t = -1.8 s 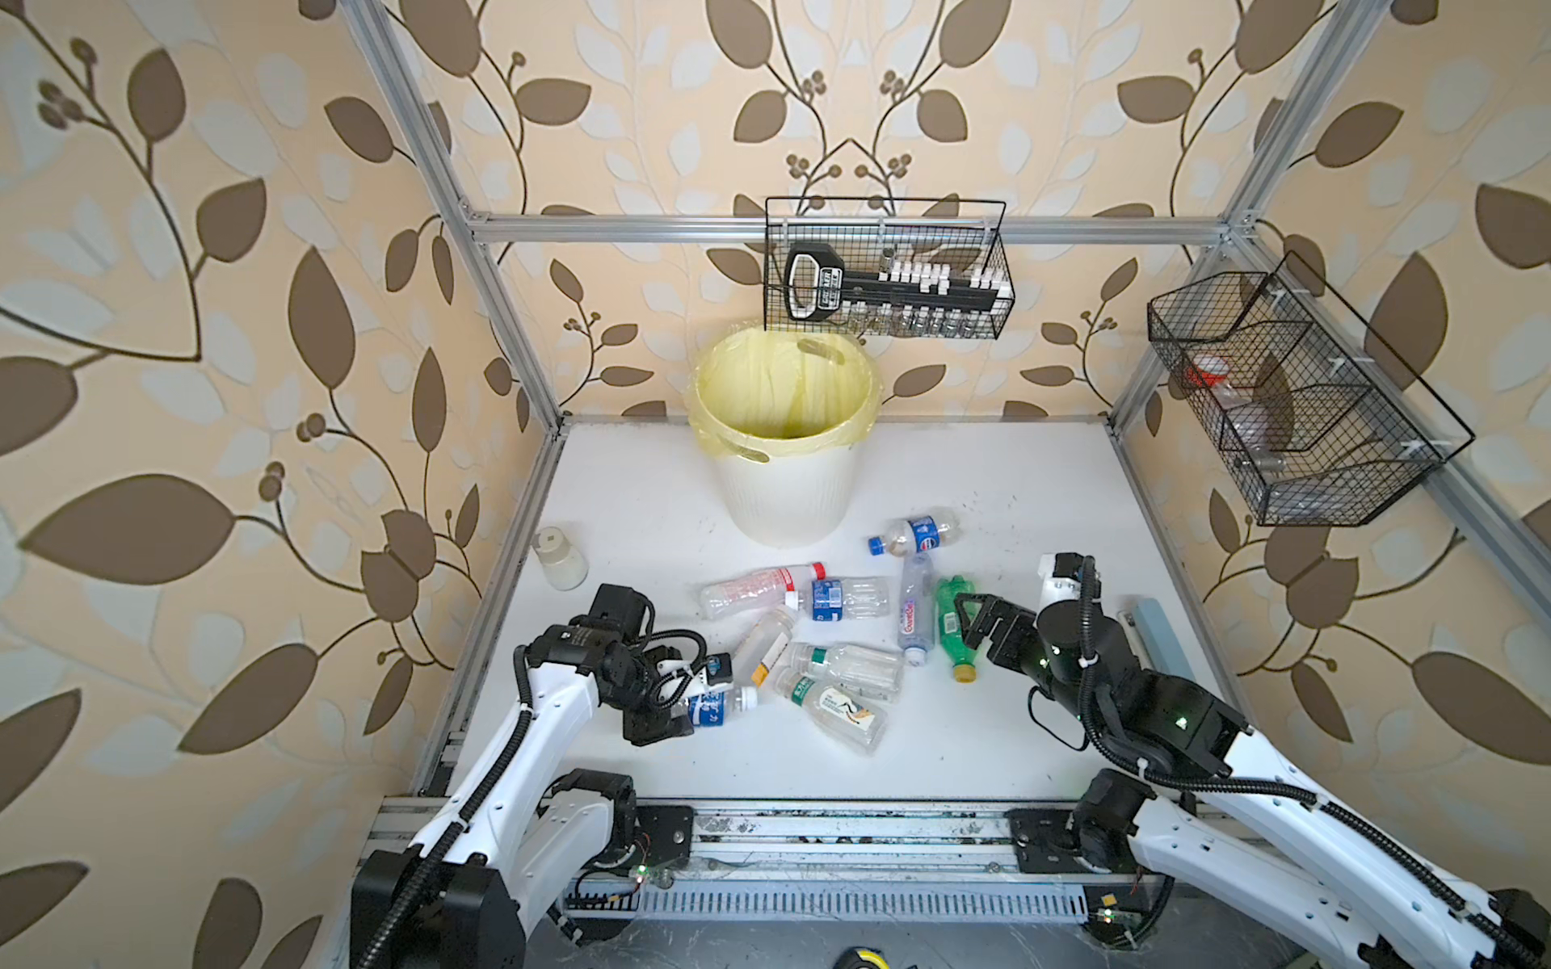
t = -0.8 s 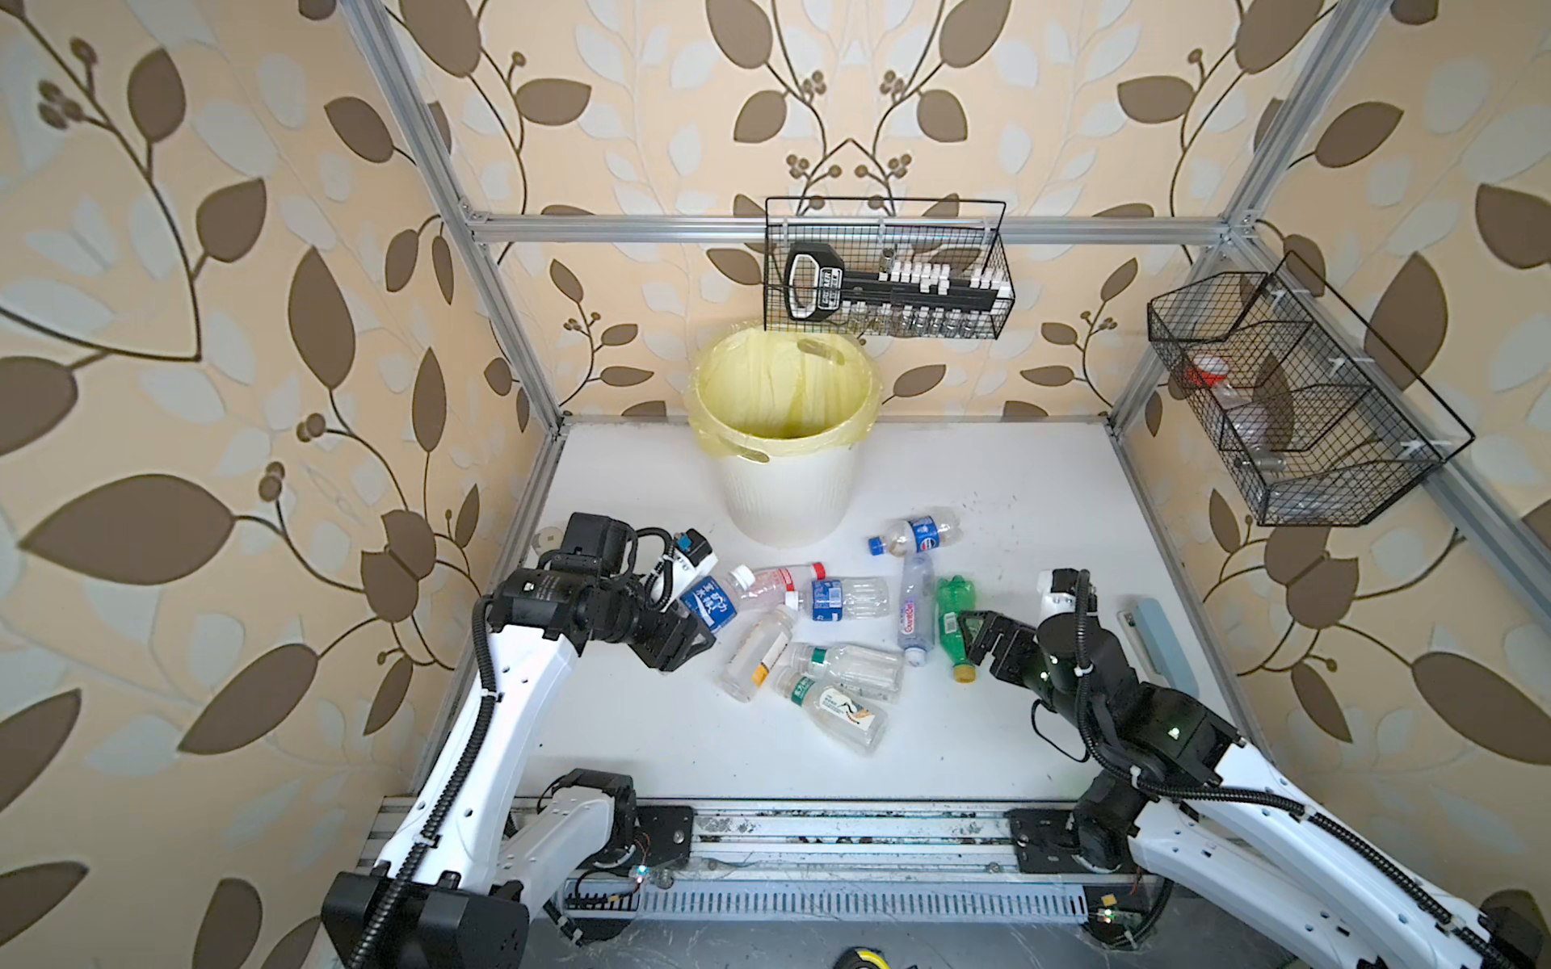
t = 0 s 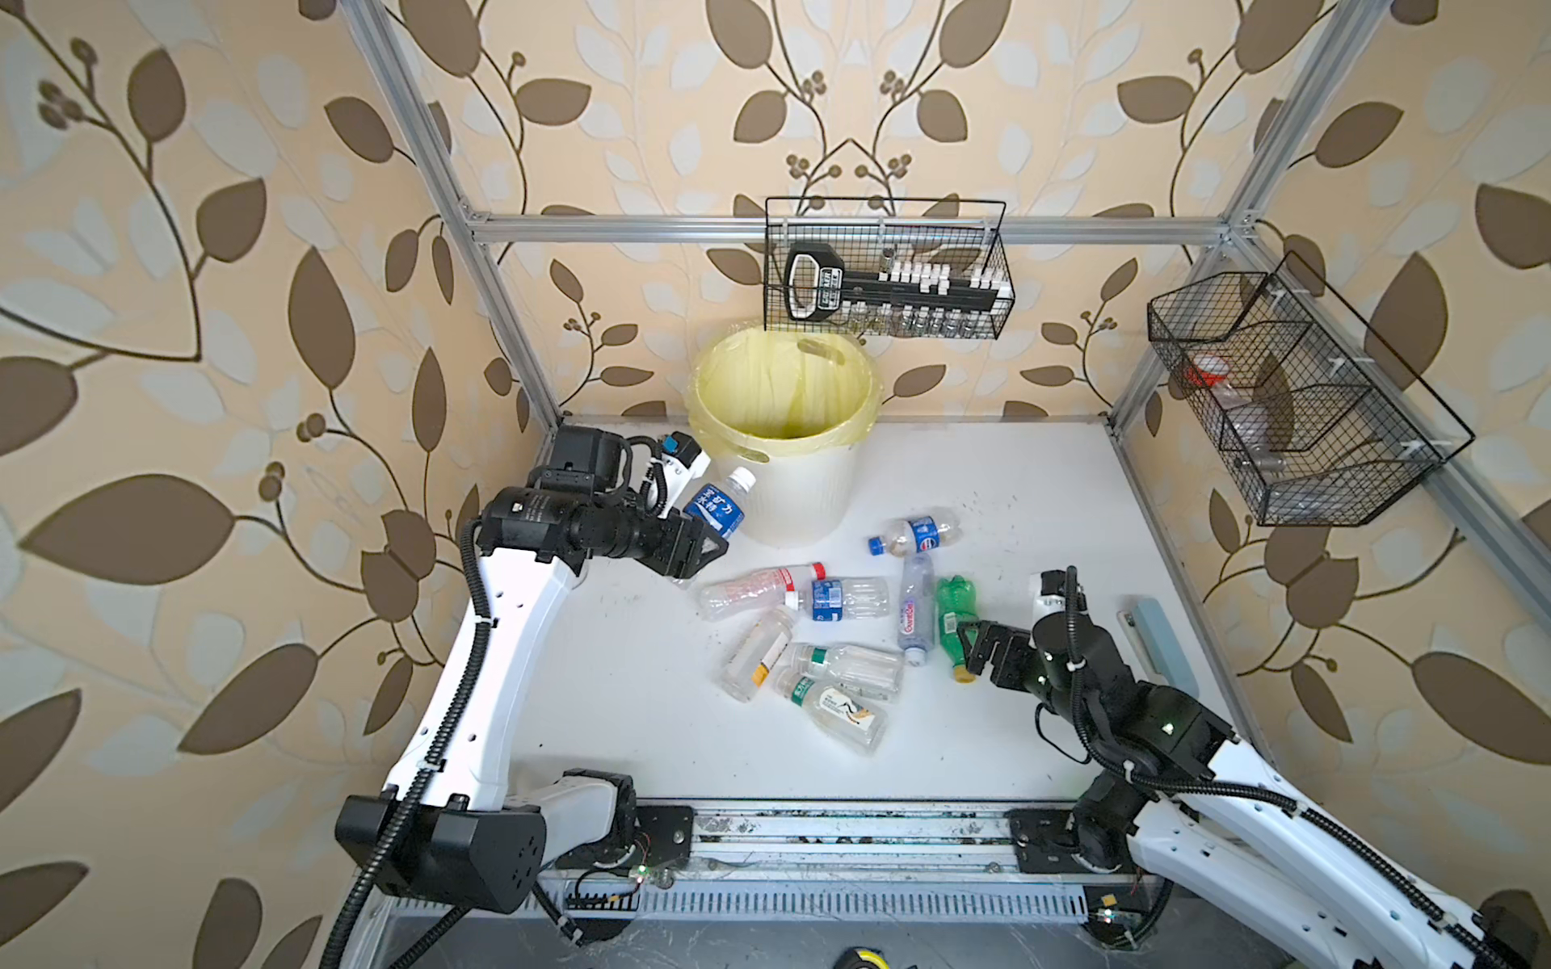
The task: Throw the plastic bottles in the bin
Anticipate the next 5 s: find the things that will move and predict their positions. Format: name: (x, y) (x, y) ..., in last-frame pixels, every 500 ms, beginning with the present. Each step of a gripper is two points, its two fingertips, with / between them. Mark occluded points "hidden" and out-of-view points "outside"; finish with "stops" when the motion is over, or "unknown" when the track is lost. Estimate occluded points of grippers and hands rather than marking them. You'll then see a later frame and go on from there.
clear bottle with blue label and white cap: (705, 521) (705, 475) (698, 448) (717, 470) (611, 533) hidden hidden (533, 516) stops
left gripper: (727, 547)/(700, 518) (732, 499)/(703, 475) (727, 470)/(695, 453) (734, 443)/(717, 431) (766, 361)/(734, 342) (723, 464)/(700, 449) (692, 483)/(674, 478) (575, 443)/(553, 420) (519, 432)/(483, 410) (521, 449)/(486, 441) (539, 469)/(511, 468)

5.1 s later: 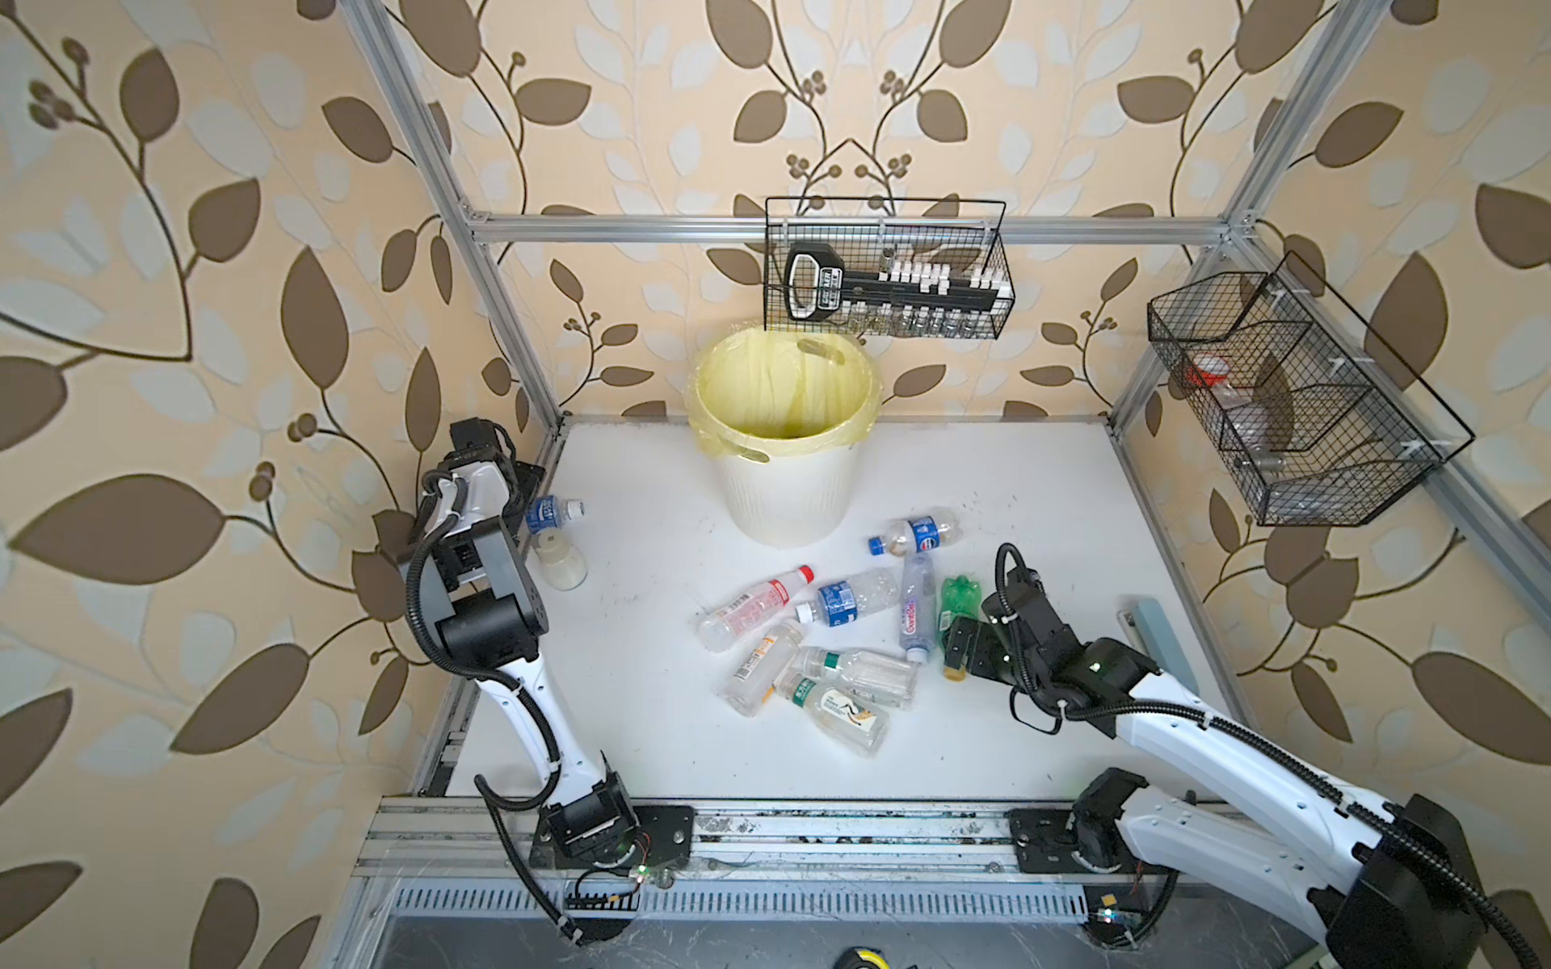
clear bottle with blue label and white cap: (533, 516) (533, 516) (538, 514) (537, 454) (540, 405) (581, 404) (686, 419) (759, 380) hidden hidden hidden
left gripper: (543, 472)/(516, 472) (565, 487)/(533, 497) (567, 484)/(538, 501) (559, 435)/(531, 438) (557, 398)/(530, 387) (599, 416)/(570, 390) (709, 415)/(682, 395) (770, 356)/(739, 334) (732, 391)/(694, 381) (723, 508)/(697, 495) (716, 577)/(695, 569)
right gripper: (950, 627)/(945, 664) (955, 623)/(952, 659) (960, 623)/(960, 659) (969, 621)/(973, 660) (977, 622)/(984, 663) (979, 628)/(986, 669) (977, 630)/(984, 672) (978, 632)/(983, 673) (981, 630)/(980, 668) (972, 621)/(970, 657) (954, 623)/(953, 660)

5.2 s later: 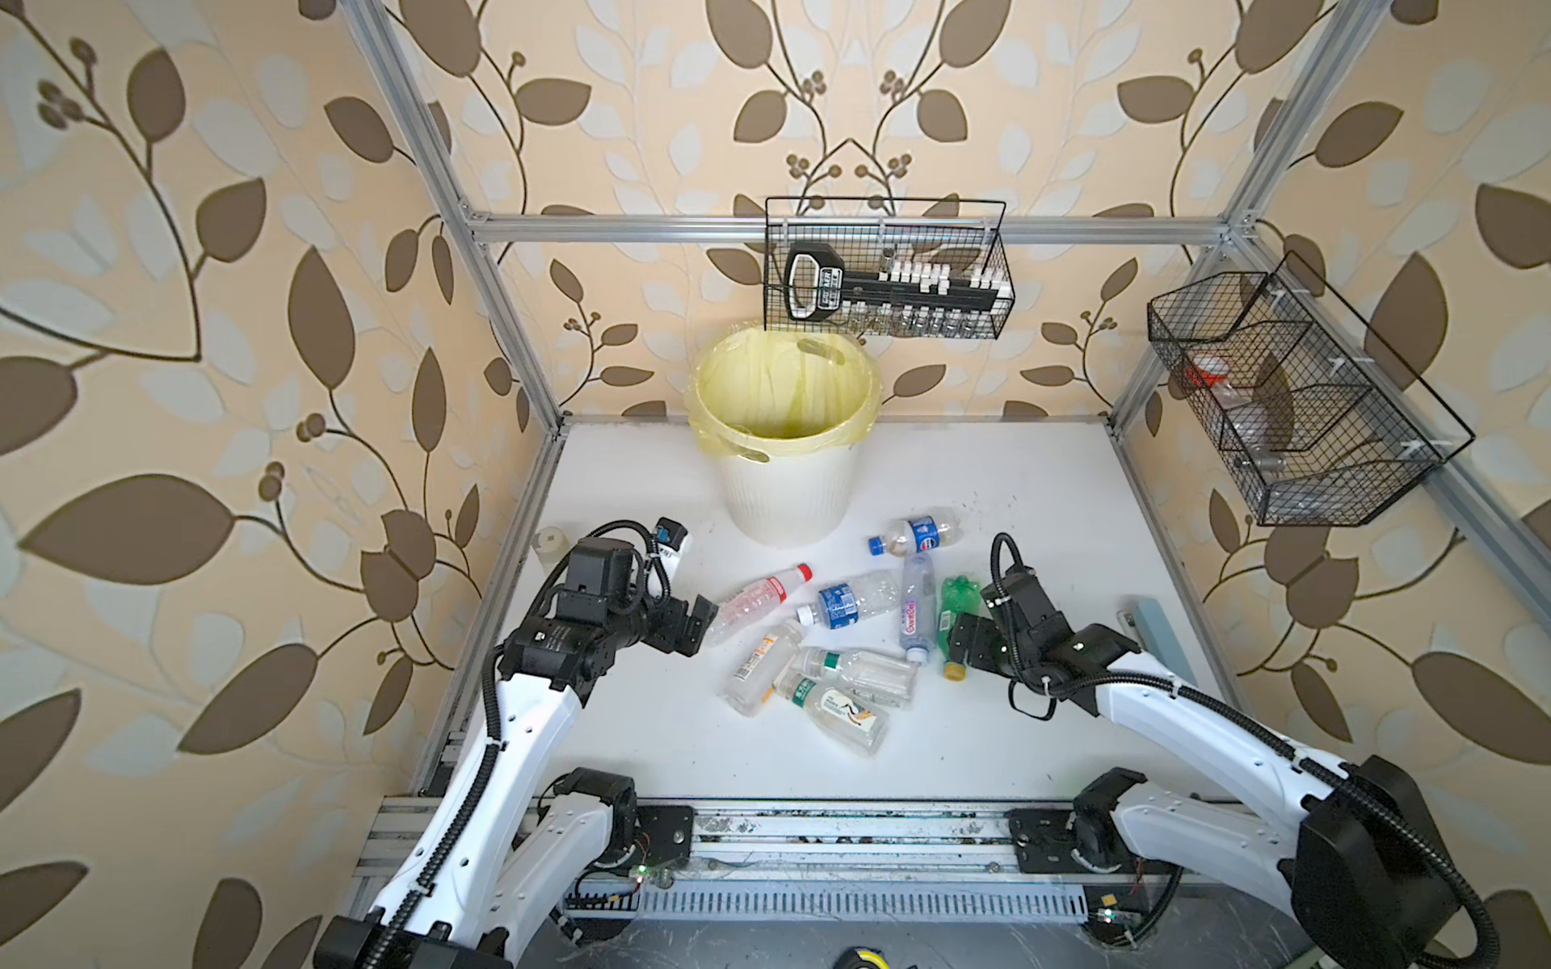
green bottle with yellow cap: (960, 625) (960, 625) (960, 625) (964, 629) (973, 625) (961, 589) (943, 525) (904, 445) (847, 358) (800, 381) (790, 431)
left gripper: (717, 608)/(698, 598) (710, 610)/(691, 598) (708, 610)/(688, 596) (706, 610)/(684, 596) (705, 609)/(682, 594) (702, 607)/(678, 592) (696, 604)/(670, 590) (690, 601)/(663, 587) stops
right gripper: (952, 625)/(950, 661) (950, 603)/(945, 637) (952, 598)/(945, 632) (954, 606)/(951, 640) (960, 611)/(969, 647) (948, 582)/(965, 620) (932, 520)/(953, 560) (894, 439)/(913, 481) (837, 352)/(852, 395) (808, 368)/(823, 415) (862, 456)/(879, 507)

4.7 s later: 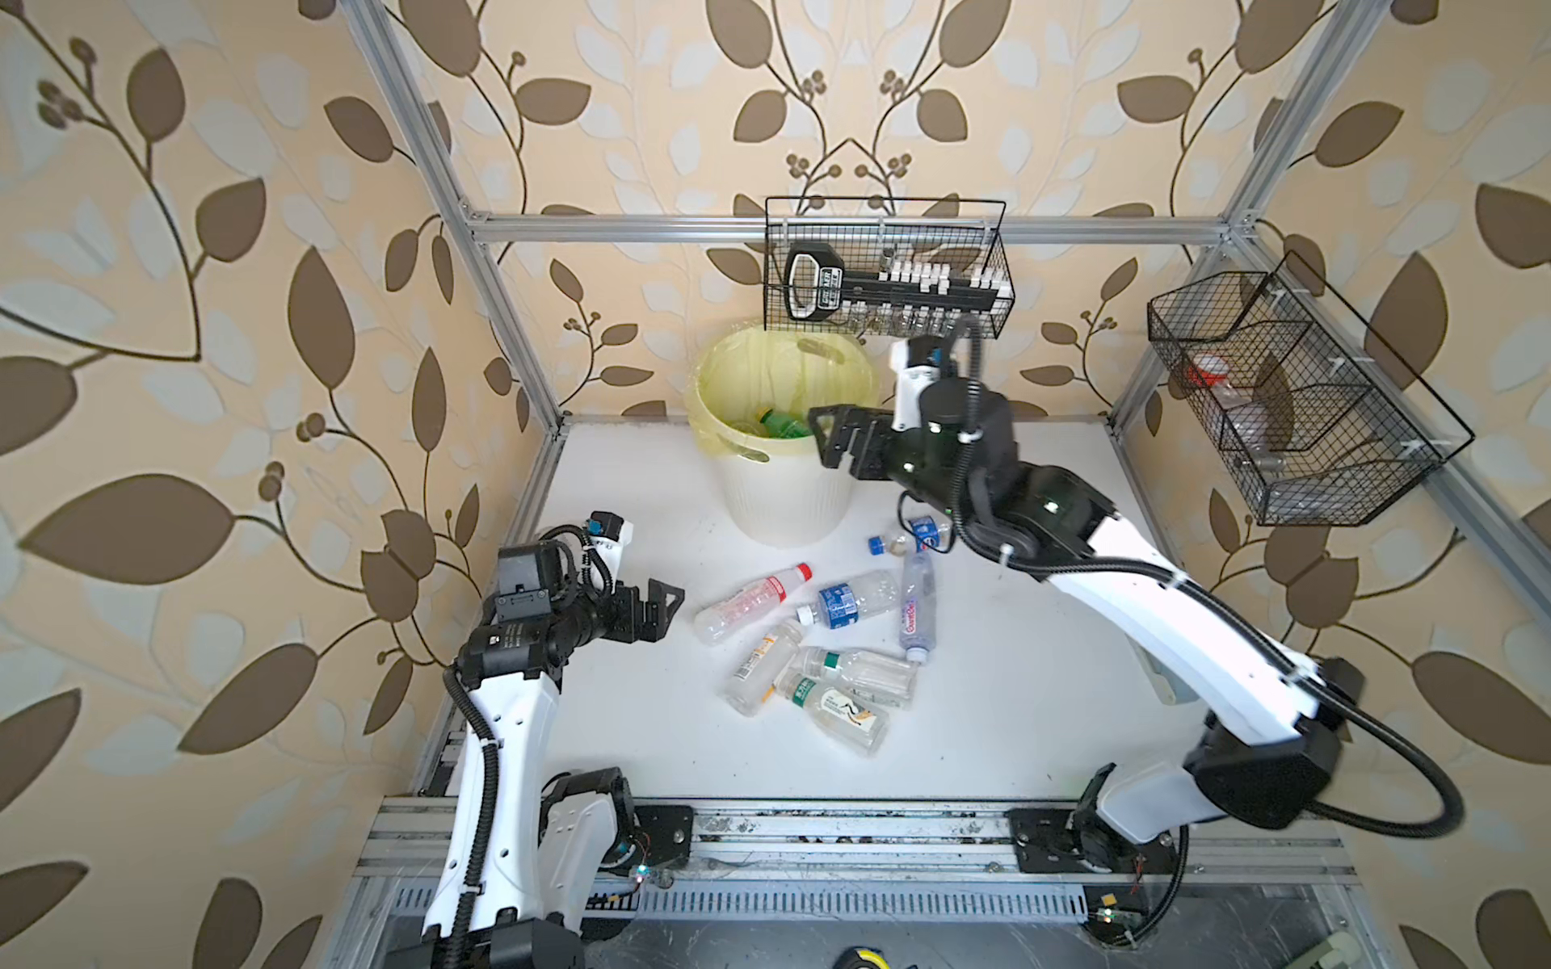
clear bottle with red cap: (751, 601) (751, 601) (751, 601) (751, 601) (751, 601) (751, 601) (751, 601) (751, 601) (747, 594) (742, 584) (723, 569)
left gripper: (683, 594)/(654, 579) (692, 602)/(658, 587) (700, 616)/(666, 599) (712, 622)/(682, 599) (727, 614)/(708, 587) (739, 615)/(726, 586) (739, 622)/(732, 593) (735, 632)/(727, 603) (728, 631)/(720, 602) (720, 628)/(711, 601) (701, 617)/(685, 594)
right gripper: (809, 412)/(826, 463) (888, 478)/(905, 529) (916, 532)/(933, 582) (930, 576)/(947, 622) (945, 588)/(962, 634) (957, 596)/(974, 642) (955, 596)/(974, 642) (957, 600)/(974, 646) (958, 605)/(977, 649) stops

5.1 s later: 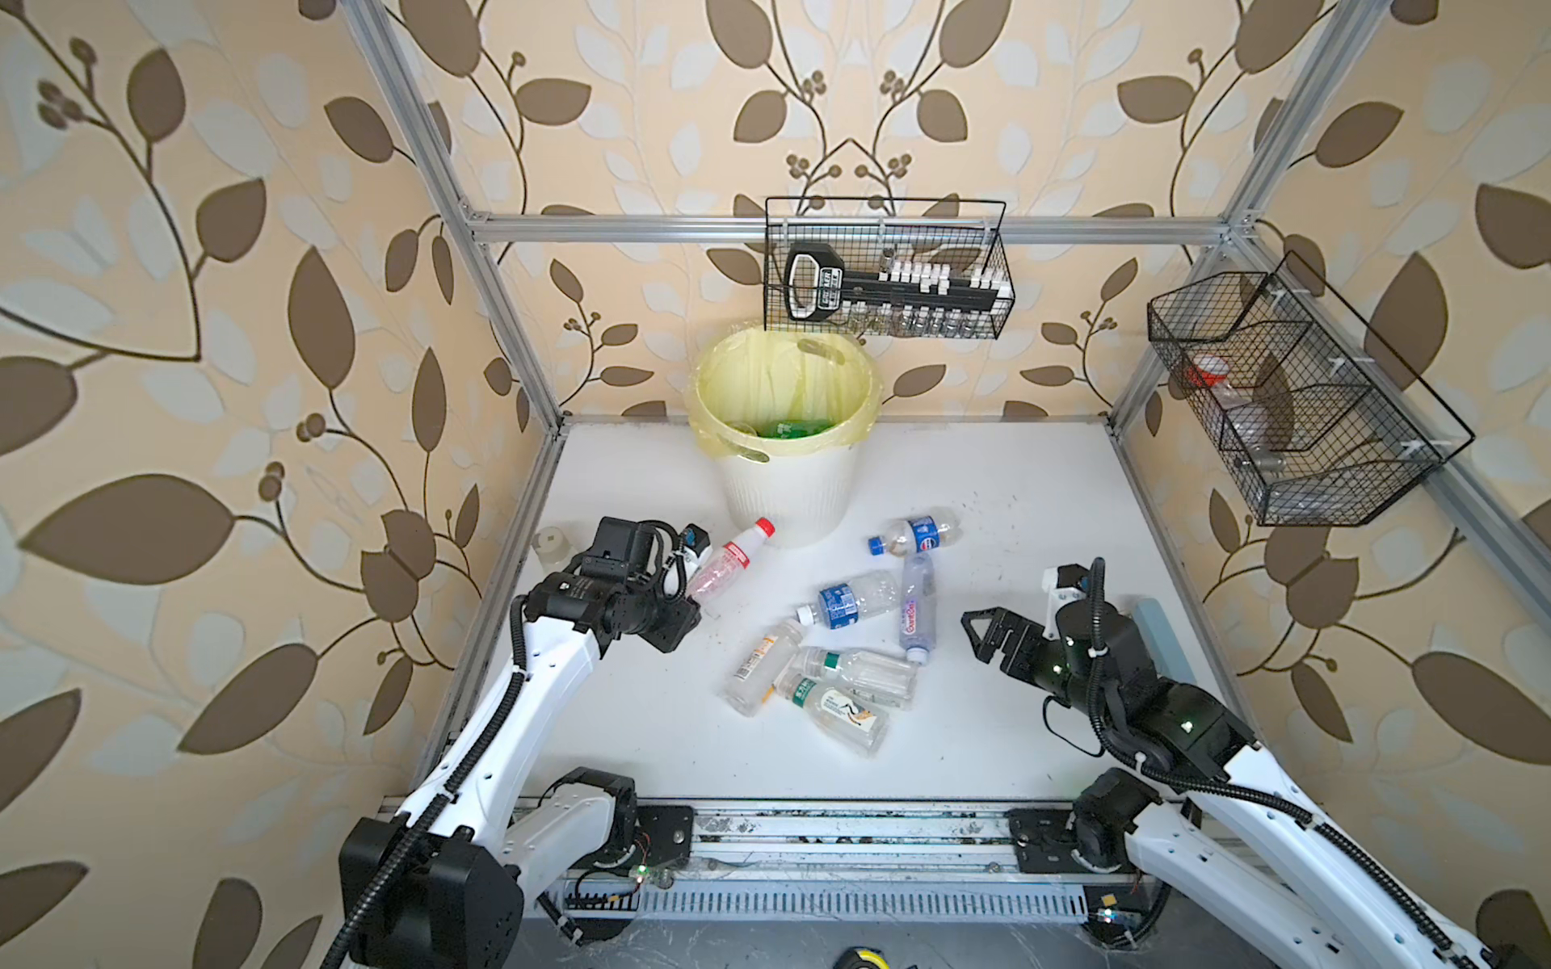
clear bottle with red cap: (720, 567) (696, 513) (685, 477) (679, 454) (717, 368) (775, 407) (761, 434) stops
left gripper: (698, 615)/(681, 594) (679, 568)/(660, 551) (671, 533)/(649, 518) (667, 512)/(645, 497) (734, 395)/(713, 378) (708, 351)/(686, 337) (708, 448)/(691, 438) (718, 542)/(698, 525) (724, 578)/(703, 559) (720, 622)/(705, 604) (718, 636)/(703, 619)
right gripper: (962, 615)/(981, 659) (960, 617)/(979, 661) (957, 617)/(974, 659) (957, 616)/(974, 657) (952, 615)/(969, 656) (952, 615)/(969, 656) (950, 613)/(967, 654) (945, 621)/(962, 662) (938, 628)/(953, 667) (927, 632)/(942, 668) (915, 634)/(926, 669)

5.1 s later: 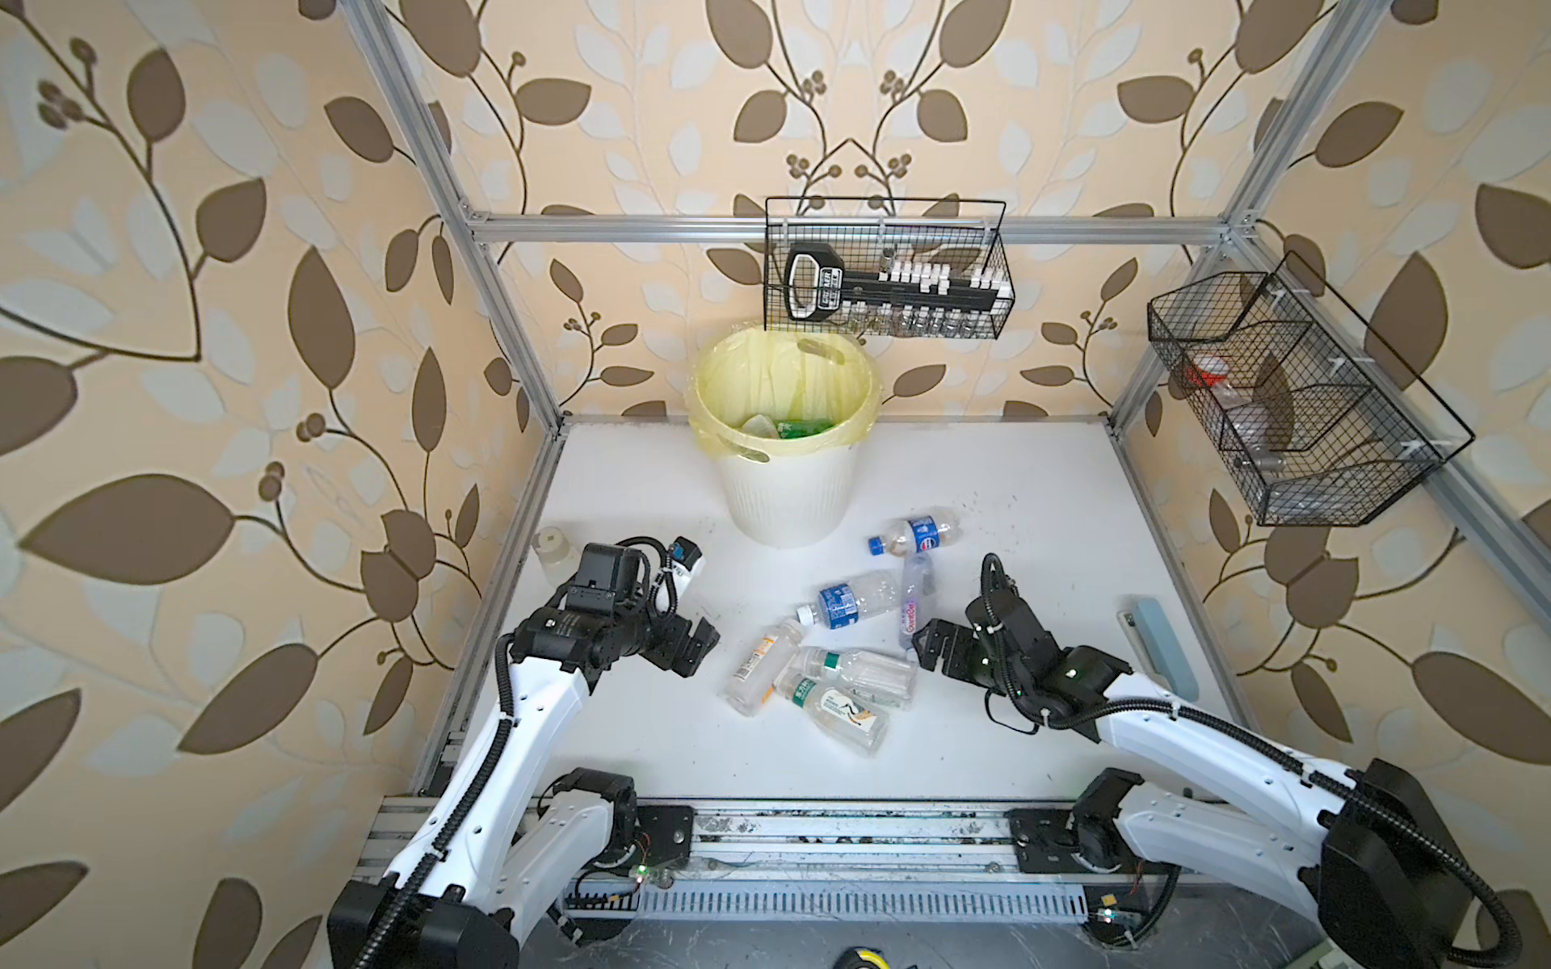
clear bottle with purple label: (916, 606) (916, 606) (916, 606) (919, 606) (921, 605) (925, 598) (936, 585) (947, 560) (943, 529) (942, 492) (940, 484)
right gripper: (914, 635)/(923, 669) (906, 618)/(911, 649) (904, 608)/(904, 640) (902, 613)/(904, 641) (904, 612)/(907, 639) (908, 606)/(914, 636) (917, 597)/(929, 629) (928, 575)/(945, 612) (926, 551)/(945, 590) (923, 514)/(945, 556) (923, 506)/(945, 550)

